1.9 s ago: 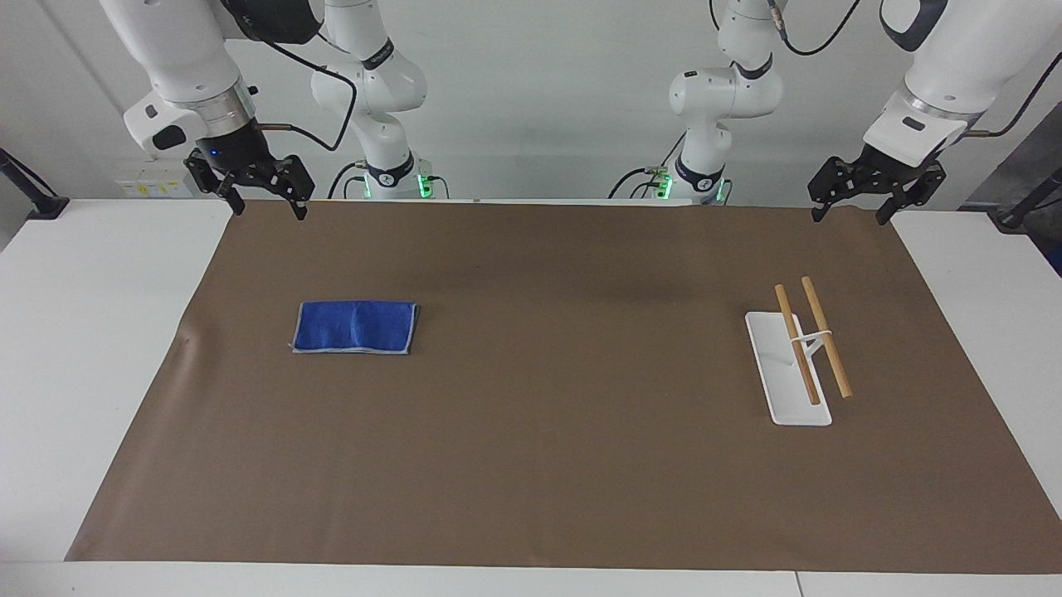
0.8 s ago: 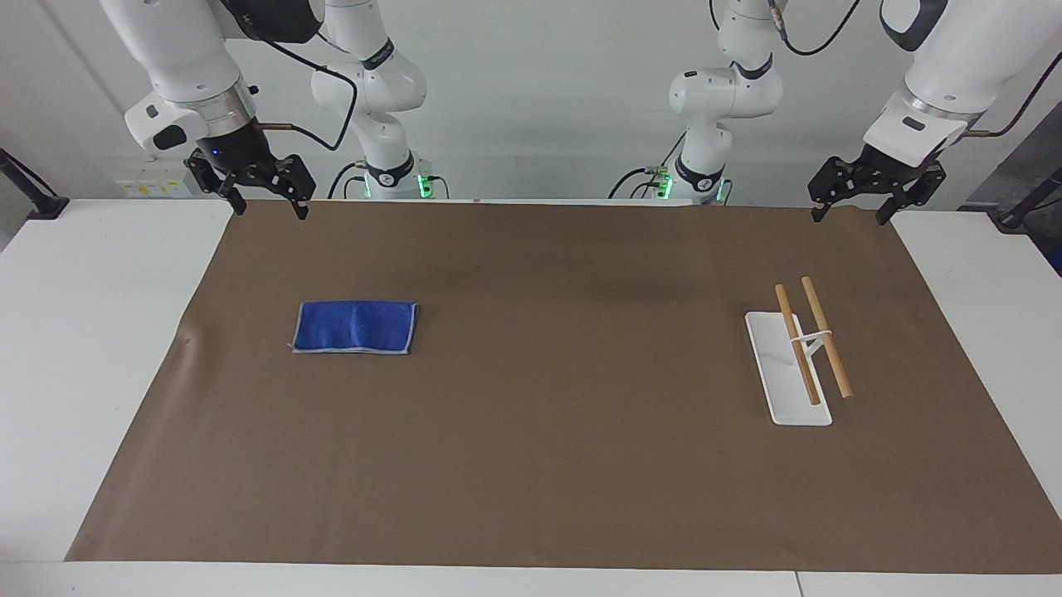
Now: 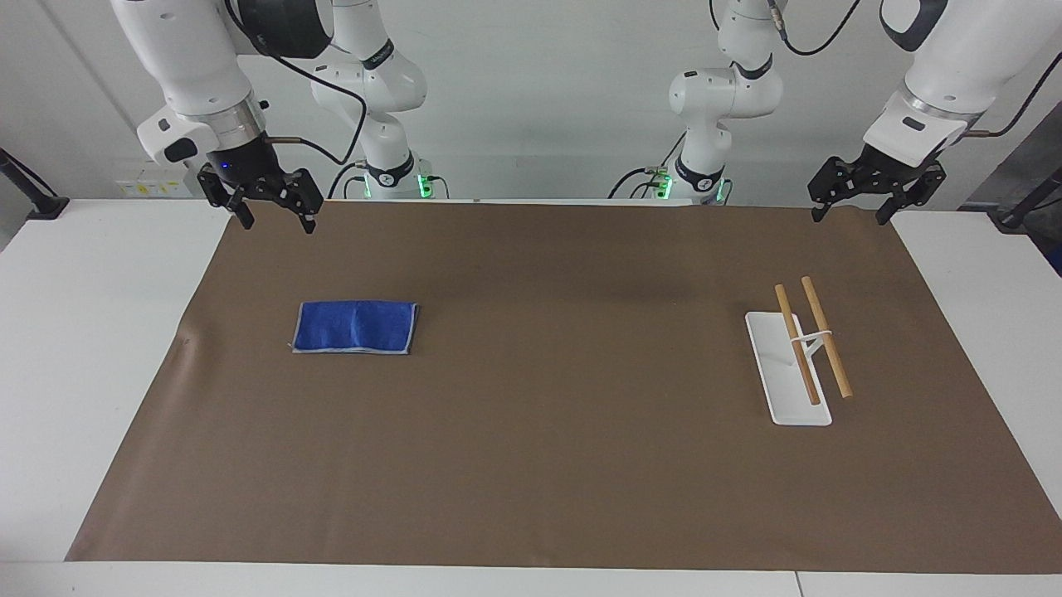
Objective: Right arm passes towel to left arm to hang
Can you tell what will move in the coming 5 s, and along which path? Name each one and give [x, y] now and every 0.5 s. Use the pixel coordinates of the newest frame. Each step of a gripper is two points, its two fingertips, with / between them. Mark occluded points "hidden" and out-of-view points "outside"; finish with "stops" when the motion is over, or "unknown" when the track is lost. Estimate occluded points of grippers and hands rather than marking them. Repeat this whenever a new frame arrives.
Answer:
blue towel: [355, 327] [355, 327] [355, 327] [355, 327] [355, 327] [355, 327] [355, 329] [361, 332] [397, 329] [436, 309] [499, 267]
robot's right gripper: [265, 250]/[319, 254] [294, 289]/[343, 290] [333, 314]/[378, 312] [337, 327]/[380, 323] [332, 332]/[375, 329] [335, 331]/[378, 328] [346, 333]/[369, 331] [366, 330]/[368, 330] [396, 326]/[398, 326] [432, 295]/[434, 295] [487, 262]/[488, 261]

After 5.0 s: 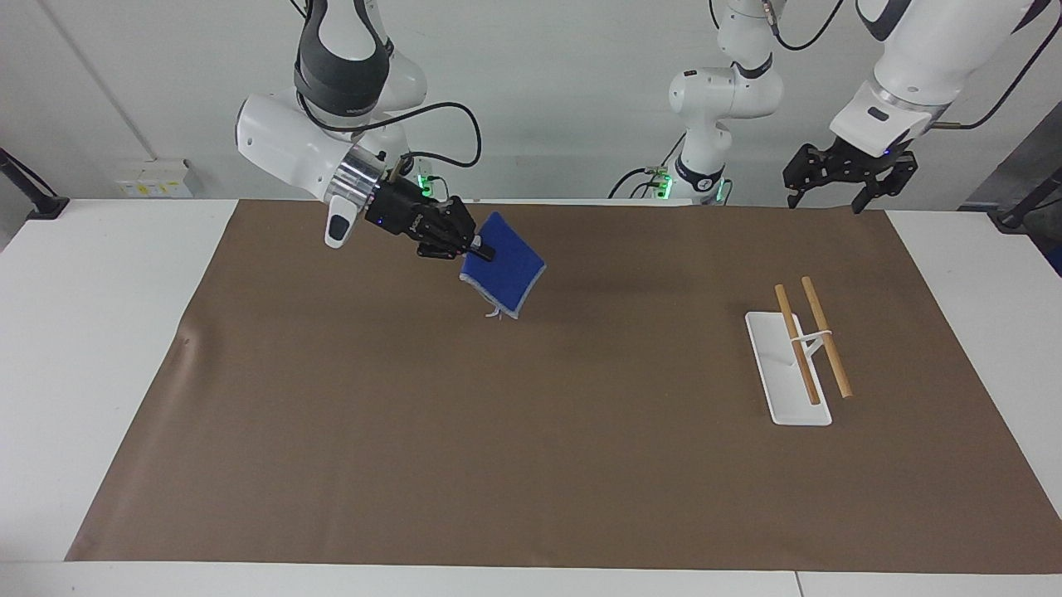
blue towel: [503, 265] [535, 250] [556, 244] [559, 241] [563, 238] [566, 237] [567, 237] [570, 235] [573, 232] [578, 253] [642, 282]
robot's left gripper: [803, 206]/[863, 209] [740, 214]/[793, 214] [682, 234]/[720, 226] [650, 243]/[669, 231] [608, 234]/[612, 221] [603, 228]/[599, 219] [598, 227]/[594, 218] [593, 233]/[591, 230] [597, 233]/[597, 233] [626, 245]/[625, 245] [738, 281]/[737, 281]
robot's right gripper: [489, 260]/[490, 259] [520, 247]/[521, 246] [541, 241]/[541, 239] [542, 241]/[542, 240] [552, 233]/[552, 232] [552, 233]/[552, 231] [552, 233]/[552, 231] [554, 230]/[554, 228] [556, 227]/[556, 224] [530, 244]/[536, 211] [466, 288]/[500, 263]

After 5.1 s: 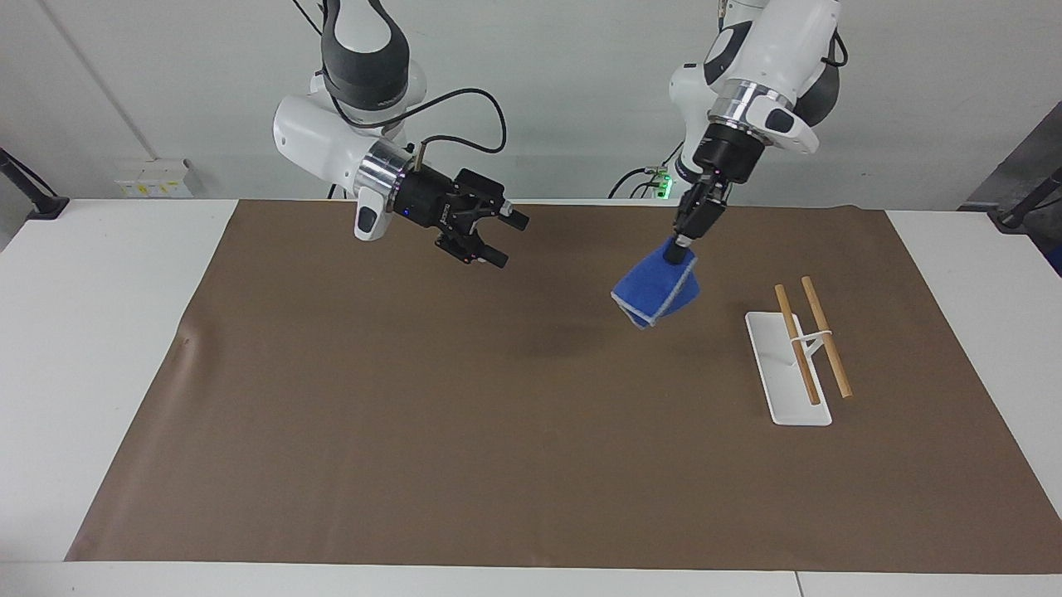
blue towel: [657, 287] [734, 307] [784, 318] [794, 320] [804, 324] [814, 331] [819, 336] [825, 341] [827, 344] [825, 345] [798, 343]
robot's left gripper: [757, 286]/[756, 285] [791, 291]/[791, 291] [810, 293]/[809, 293] [824, 295]/[823, 295] [828, 298]/[827, 297] [844, 309]/[843, 309] [858, 311]/[857, 311] [867, 316]/[866, 316] [871, 317]/[870, 317] [870, 317]/[869, 317] [811, 320]/[810, 319]
robot's right gripper: [451, 295]/[488, 272] [374, 312]/[424, 299] [345, 298]/[400, 291] [293, 272]/[350, 270] [239, 225]/[298, 228] [201, 194]/[262, 198] [199, 198]/[257, 204] [203, 191]/[261, 197] [207, 202]/[264, 208] [221, 200]/[280, 205] [224, 194]/[282, 198]

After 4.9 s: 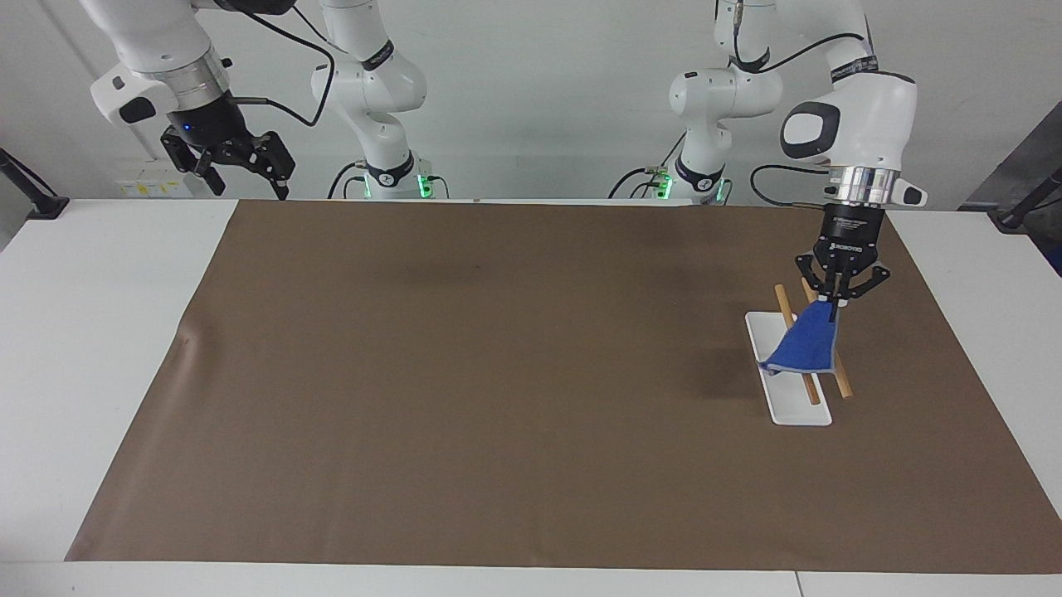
blue towel: [806, 343] [772, 342] [802, 350] [820, 346] [825, 345] [824, 346] [808, 353] stops
robot's left gripper: [829, 320]/[827, 320] [798, 320]/[797, 320] [845, 325]/[844, 324] [886, 319]/[885, 319] [889, 319]/[888, 319] [909, 317]/[890, 315] [928, 308]/[867, 299] [909, 307]/[845, 290] [794, 310]/[767, 283] [759, 304]/[786, 289] [785, 288]/[841, 284]
robot's right gripper: [224, 194]/[282, 198] [227, 191]/[285, 195] [242, 192]/[299, 194] [252, 191]/[309, 192] [251, 191]/[307, 192] [247, 189]/[303, 191] [238, 190]/[296, 192] [231, 211]/[288, 214] [233, 216]/[290, 220] [230, 216]/[287, 220] [225, 220]/[283, 224]

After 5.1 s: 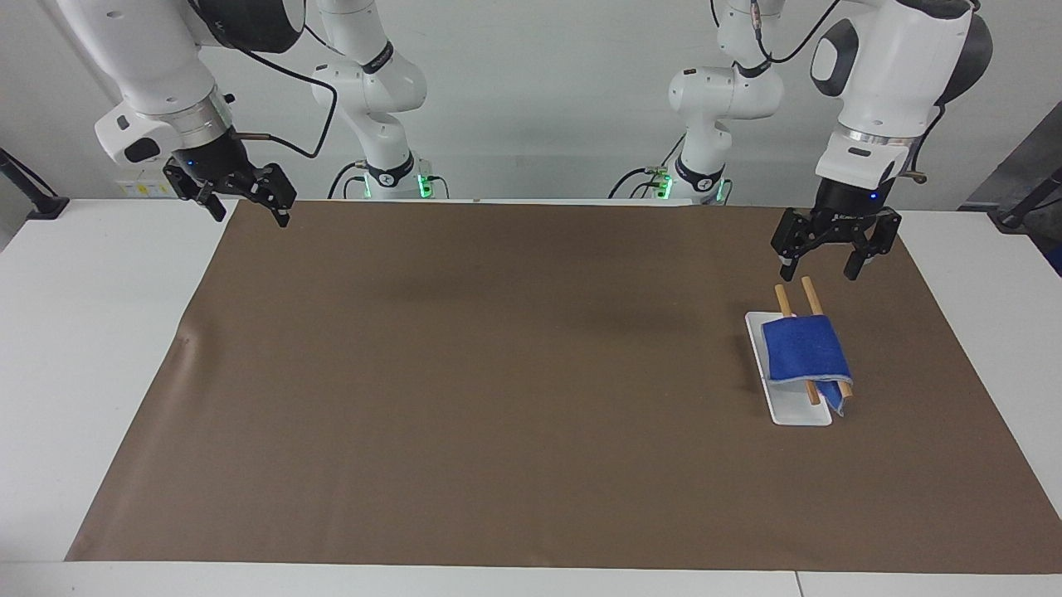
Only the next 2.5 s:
robot's left gripper: [788, 281]/[847, 279] [793, 237]/[853, 237] [795, 213]/[854, 215] [786, 205]/[846, 209] stops

